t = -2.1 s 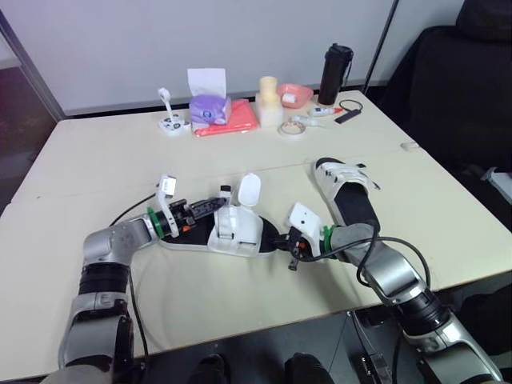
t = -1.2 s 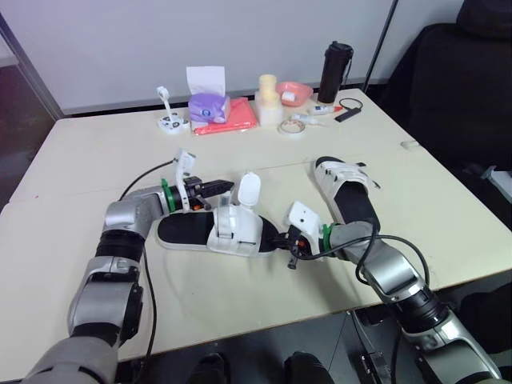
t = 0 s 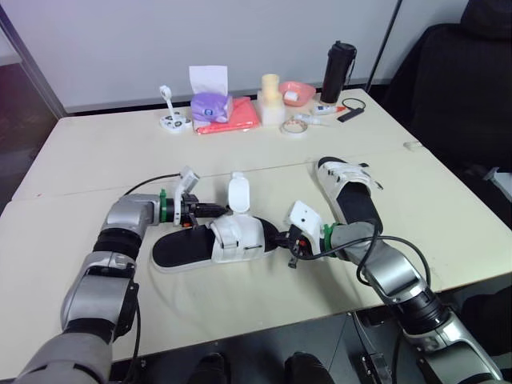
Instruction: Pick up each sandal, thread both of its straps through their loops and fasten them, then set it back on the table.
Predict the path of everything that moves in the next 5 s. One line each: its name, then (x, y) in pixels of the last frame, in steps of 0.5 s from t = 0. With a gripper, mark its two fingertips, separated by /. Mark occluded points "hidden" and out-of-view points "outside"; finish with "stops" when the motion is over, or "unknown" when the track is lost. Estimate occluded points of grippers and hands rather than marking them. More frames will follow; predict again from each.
left gripper: (229, 210)/(227, 211) (225, 186)/(223, 187) (235, 185)/(233, 186) (248, 178)/(246, 181) (261, 154)/(252, 169) (265, 141)/(254, 158) (259, 145)/(254, 152) (260, 179)/(258, 181) (277, 224)/(275, 223) (277, 258)/(279, 242) (262, 288)/(270, 247)

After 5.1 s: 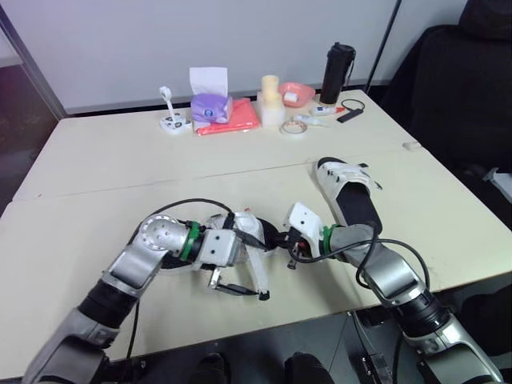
left gripper: (259, 294)/(268, 248) (239, 291)/(242, 254) (239, 291)/(233, 264) (260, 290)/(250, 277) (264, 280)/(262, 279) (260, 241)/(259, 243) (260, 220)/(258, 223) (261, 222)/(259, 225) (261, 225)/(260, 227) (262, 228)/(261, 229) (257, 229)/(255, 230)

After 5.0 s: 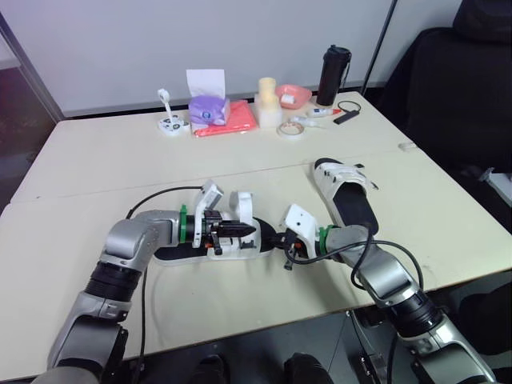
left gripper: (257, 229)/(255, 230) (258, 237)/(257, 237) (258, 246)/(257, 245) (255, 256)/(253, 243) (253, 269)/(248, 247) (252, 284)/(243, 255) (254, 287)/(243, 256) (258, 283)/(245, 254) (262, 278)/(248, 252) (250, 267)/(248, 265) (247, 302)/(246, 300)

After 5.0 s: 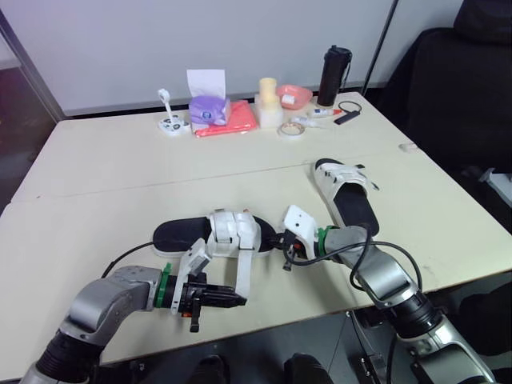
left gripper: (247, 302)/(246, 300) (258, 268)/(256, 266) (264, 214)/(262, 217) (253, 192)/(252, 195) (240, 165)/(236, 170) (243, 190)/(232, 183) (252, 198)/(249, 194) (254, 190)/(254, 191) (258, 186)/(258, 188) (259, 185)/(258, 187) (257, 189)/(255, 190)

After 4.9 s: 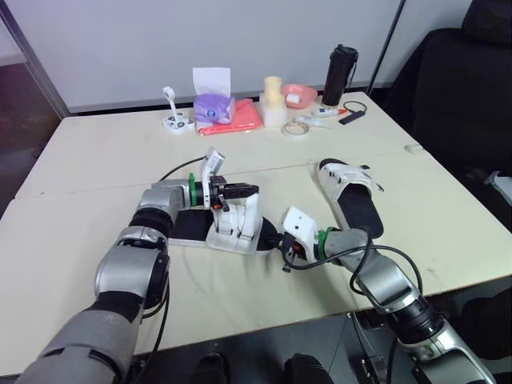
left gripper: (259, 188)/(258, 190) (250, 195)/(242, 190) (245, 196)/(233, 187) (256, 175)/(247, 167) (261, 192)/(258, 189) (256, 204)/(255, 204) (249, 190)/(247, 190) (238, 178)/(236, 178) (218, 201)/(213, 191) (213, 222)/(207, 222) (236, 215)/(226, 226)
right gripper: (265, 238)/(266, 243) (264, 239)/(266, 244) (264, 239)/(266, 244) (264, 239)/(266, 244) (263, 239)/(265, 244) (263, 239)/(265, 244) (263, 240)/(264, 244) (263, 240)/(264, 245) (264, 240)/(266, 244) (278, 234)/(280, 238) (289, 233)/(290, 236)

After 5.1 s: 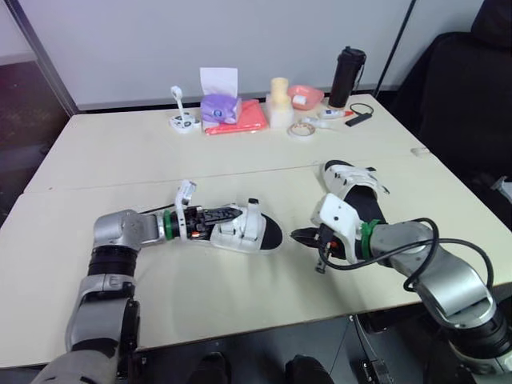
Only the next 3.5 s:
white and black sandal: (226, 227) (226, 226) (234, 193) (226, 185) (218, 196) (218, 196) (215, 195) (211, 193)
left gripper: (242, 212)/(230, 225) (249, 213)/(241, 221) (248, 172)/(245, 179) (240, 153)/(239, 160) (237, 161)/(235, 166) (228, 152)/(232, 167) (226, 161)/(227, 173) (232, 183)/(219, 185)
right gripper: (290, 234)/(291, 236) (290, 236)/(291, 239) (285, 241)/(286, 243) (280, 243)/(281, 246) (278, 244)/(279, 246) (277, 245)/(278, 247) (274, 244)/(274, 246) (282, 231)/(283, 234)

